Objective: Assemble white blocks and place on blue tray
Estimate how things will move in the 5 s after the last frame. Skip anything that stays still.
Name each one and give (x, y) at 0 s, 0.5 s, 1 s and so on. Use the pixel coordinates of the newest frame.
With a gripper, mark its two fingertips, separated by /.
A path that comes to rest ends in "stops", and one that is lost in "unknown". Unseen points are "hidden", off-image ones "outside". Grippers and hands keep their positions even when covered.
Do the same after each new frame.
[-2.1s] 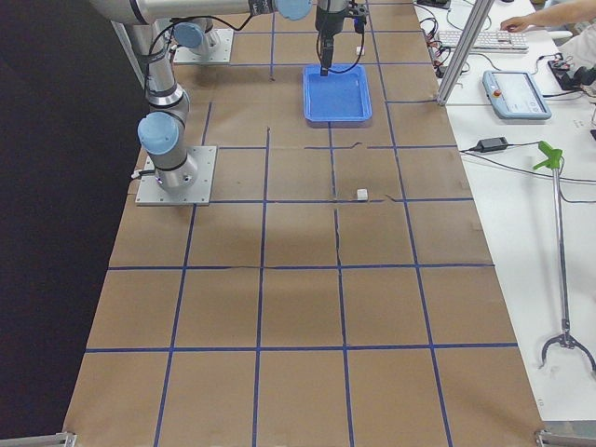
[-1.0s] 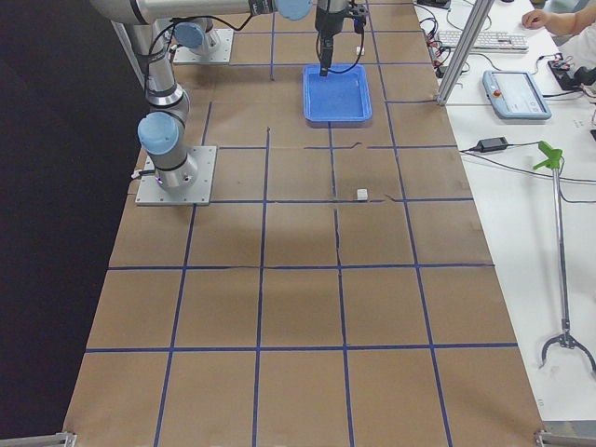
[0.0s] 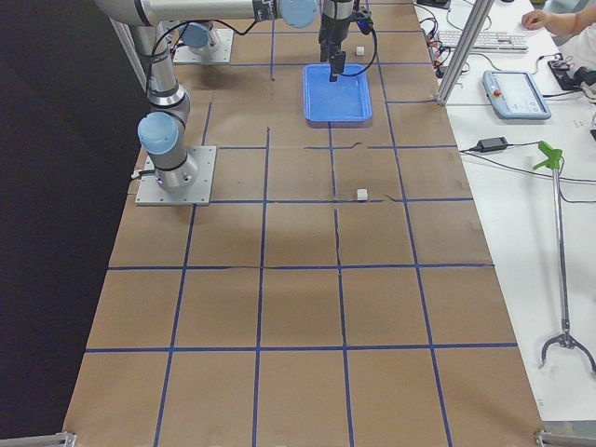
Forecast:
small white block: (359, 50) hidden hidden hidden (359, 50) (356, 48) (351, 53) (344, 66) (339, 76) (335, 82) (331, 89)
robot's left gripper: (347, 8)/(350, 20) (355, 25)/(357, 36) (358, 37)/(359, 48) (360, 44)/(361, 54) (360, 47)/(360, 54) (359, 46)/(359, 50) (352, 53)/(348, 57) (346, 69)/(339, 72) (343, 79)/(335, 79) (337, 88)/(329, 88) (334, 92)/(326, 91)
robot's right gripper: (324, 63)/(333, 81) (331, 85)/(352, 100) (341, 117)/(370, 122) (345, 156)/(375, 155) (349, 167)/(378, 166) (352, 181)/(378, 180) (352, 190)/(377, 188) (349, 194)/(374, 191) (351, 194)/(368, 192) (356, 193)/(366, 192) (358, 192)/(368, 191)

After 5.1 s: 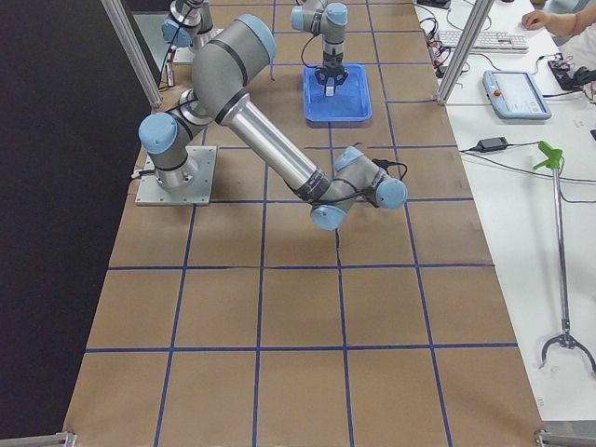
robot's left gripper: (334, 92)/(326, 92) (339, 91)/(321, 90) (344, 67)/(323, 67) (331, 28)/(309, 28) (323, 6)/(302, 8) outside outside stops
robot's right gripper: (359, 190)/(369, 189) (363, 177)/(373, 175) (357, 152)/(367, 151) (345, 121)/(355, 121) (340, 102)/(349, 102) (333, 92)/(342, 92) (328, 94)/(337, 94) stops

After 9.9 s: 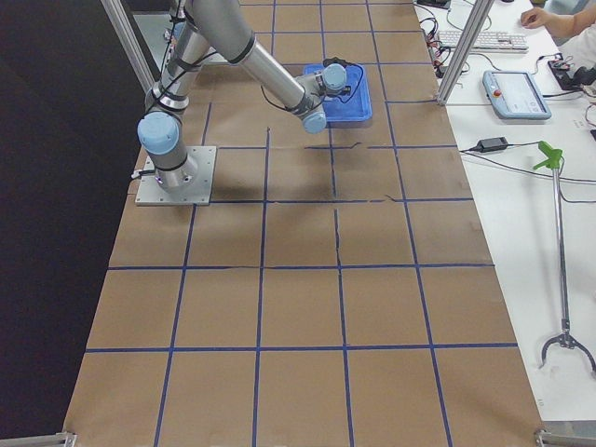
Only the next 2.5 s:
robot's right gripper: (321, 92)/(341, 94) (332, 85)/(353, 89) (343, 82)/(364, 90) (345, 95)/(362, 110) (337, 94)/(345, 112) (330, 70)/(332, 89)

